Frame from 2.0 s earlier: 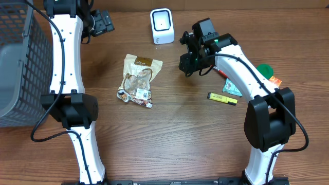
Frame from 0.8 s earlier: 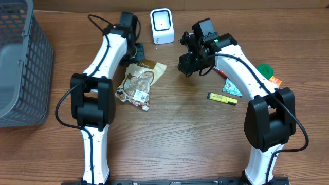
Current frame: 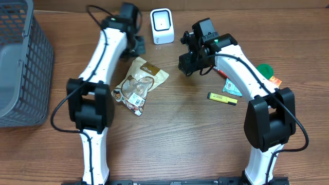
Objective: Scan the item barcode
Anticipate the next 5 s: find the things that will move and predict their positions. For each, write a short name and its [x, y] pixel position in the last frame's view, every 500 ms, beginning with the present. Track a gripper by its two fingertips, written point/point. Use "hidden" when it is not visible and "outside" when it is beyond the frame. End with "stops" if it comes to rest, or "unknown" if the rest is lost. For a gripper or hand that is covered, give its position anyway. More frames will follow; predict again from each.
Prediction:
beige snack pouch: [140, 85] [141, 86] [146, 91] [145, 90] [144, 89] [144, 89] [144, 90] [149, 92] [162, 98] stops
robot's left gripper: [132, 54]/[132, 54] [125, 67]/[126, 67] [155, 77]/[155, 77] [128, 56]/[128, 56] [113, 77]/[113, 77] [123, 80]/[123, 80] [112, 64]/[112, 64] [122, 82]/[122, 82] [137, 86]/[137, 86] stops
robot's right gripper: [180, 69]/[191, 65] [179, 70]/[193, 65] [185, 72]/[200, 67] [181, 72]/[196, 69] [180, 74]/[196, 72] [180, 77]/[197, 79] [179, 76]/[196, 80] [178, 85]/[194, 90] [175, 87]/[192, 93] [175, 93]/[191, 100] [179, 96]/[198, 104]

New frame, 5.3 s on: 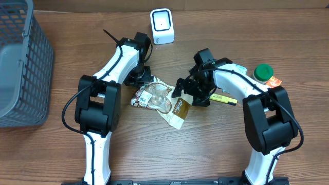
beige snack pouch: [161, 100] [158, 99] [154, 98] [156, 96] [166, 93] [176, 91] [184, 59] [189, 27] [181, 11] [171, 7] hidden
robot's left gripper: [139, 86]/[139, 86] [139, 86]/[139, 86] [139, 86]/[139, 86] [128, 78]/[128, 78] [107, 61]/[107, 61] [89, 66]/[89, 66] [78, 67]/[98, 64] stops
robot's right gripper: [172, 98]/[191, 104] [163, 94]/[173, 98] [163, 92]/[165, 93] [166, 91]/[167, 91] [177, 87]/[177, 87] [185, 84]/[185, 83] [185, 74]/[186, 73] [197, 16]/[197, 16] [179, 13]/[179, 13] [178, 7]/[178, 7] [180, 7]/[180, 7]

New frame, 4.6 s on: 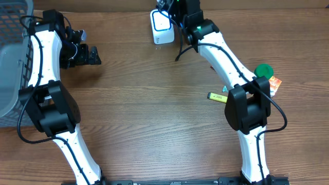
beige snack pouch: hidden hidden hidden [163, 18] [161, 20] [161, 19] [159, 20] [182, 50] [206, 80] [209, 91] [210, 96]
robot's right gripper: [179, 1]/[179, 1] [178, 7]/[178, 7] [171, 13]/[171, 13] [161, 22]/[161, 22] [160, 28]/[160, 28] [158, 28]/[158, 28] [162, 28]/[162, 28] [189, 38]/[189, 38] [194, 59]/[207, 50] [191, 59]/[210, 47] [191, 58]/[210, 45]

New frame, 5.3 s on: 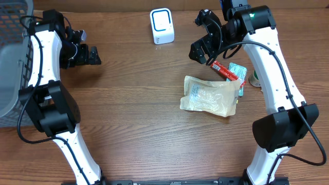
robot's right gripper: [191, 58]/[210, 45] [191, 58]/[210, 45] [197, 35]/[221, 18] [225, 47]/[259, 29] [229, 94]/[260, 81] [226, 100]/[254, 91] [226, 106]/[252, 99] stops

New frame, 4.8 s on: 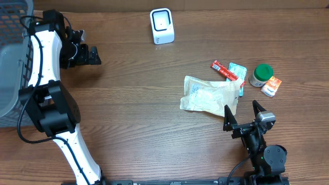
robot's left gripper: [77, 66]/[99, 63] [40, 36]/[74, 36] [12, 48]/[61, 50] [47, 80]/[83, 80] [68, 81]/[98, 84] [80, 83]/[110, 90] [81, 102]/[108, 102] [81, 112]/[106, 108] [81, 111]/[107, 108] [83, 109]/[111, 108] [83, 109]/[111, 108]

